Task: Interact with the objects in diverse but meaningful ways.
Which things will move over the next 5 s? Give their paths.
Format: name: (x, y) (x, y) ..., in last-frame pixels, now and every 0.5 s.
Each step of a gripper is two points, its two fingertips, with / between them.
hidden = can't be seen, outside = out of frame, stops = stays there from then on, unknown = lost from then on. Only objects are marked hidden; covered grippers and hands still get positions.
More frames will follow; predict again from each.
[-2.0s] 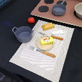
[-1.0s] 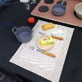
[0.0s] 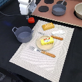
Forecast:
red toy tomato: (31, 20) (31, 20) (31, 20) (31, 20) (31, 20) (32, 21) (33, 20) (33, 17) (32, 17) (29, 21) (26, 26)
gripper: (28, 17)/(32, 11) (29, 18)/(33, 12) (30, 20)/(32, 14) (31, 21)/(31, 15) (30, 22)/(31, 16) (30, 22)/(31, 18) (32, 22)/(32, 18) (32, 15)/(33, 12) (29, 17)/(32, 14) (26, 21)/(29, 17) (22, 27)/(26, 22)

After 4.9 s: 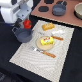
red toy tomato: (27, 24) (25, 36) (23, 46) (24, 51) (22, 55) (21, 57) stops
gripper: (23, 25)/(27, 20) (20, 36)/(25, 31) (18, 47)/(24, 42) (20, 52)/(25, 47) (15, 57)/(23, 49) (19, 57)/(30, 47) (32, 50)/(40, 40) (40, 45)/(45, 35) (44, 43)/(46, 33) (46, 43)/(46, 33) (45, 44)/(45, 35)

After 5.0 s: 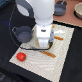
yellow butter box: (47, 41) hidden hidden hidden hidden hidden (39, 57) (42, 59) (41, 62) stops
gripper: (45, 44)/(45, 35) (46, 44)/(47, 35) (46, 45)/(47, 36) (46, 44)/(47, 38) (51, 41)/(51, 37) (48, 45)/(49, 40) (38, 56)/(40, 51) (39, 61)/(42, 55) (39, 63)/(42, 57) (42, 65)/(48, 53) (52, 52)/(57, 40)

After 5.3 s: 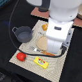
gripper: (55, 47)/(59, 34) (57, 40)/(58, 29) (56, 37)/(55, 26) (55, 34)/(52, 24) (54, 31)/(51, 22) (54, 28)/(49, 21) (54, 28)/(49, 21) (53, 28)/(48, 21) (52, 24)/(49, 21) (53, 21)/(53, 20) (53, 20)/(53, 20)

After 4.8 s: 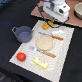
toy bread loaf: (48, 25) (48, 25) (48, 25) (48, 25) (48, 25) (48, 25) (48, 25) (46, 25) (46, 25) (46, 25) (47, 22)
gripper: (53, 20)/(53, 20) (53, 21)/(53, 21) (54, 21)/(54, 21) (59, 14)/(58, 14) (59, 12)/(59, 12) (61, 16)/(55, 13) (56, 22)/(48, 17) (51, 24)/(44, 19) (51, 25)/(44, 21) (51, 24)/(45, 22) (52, 22)/(47, 20)

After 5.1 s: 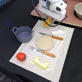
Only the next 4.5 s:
toy bread loaf: (48, 22) (48, 23) (47, 28) (47, 36) (46, 40) (45, 42) stops
gripper: (53, 21)/(48, 19) (55, 19)/(49, 17) (52, 27)/(47, 24) (53, 36)/(47, 32) (52, 41)/(47, 37) (50, 42)/(45, 38) (57, 39)/(48, 32) (64, 30)/(54, 24) (65, 28)/(58, 22) (62, 31)/(58, 23)

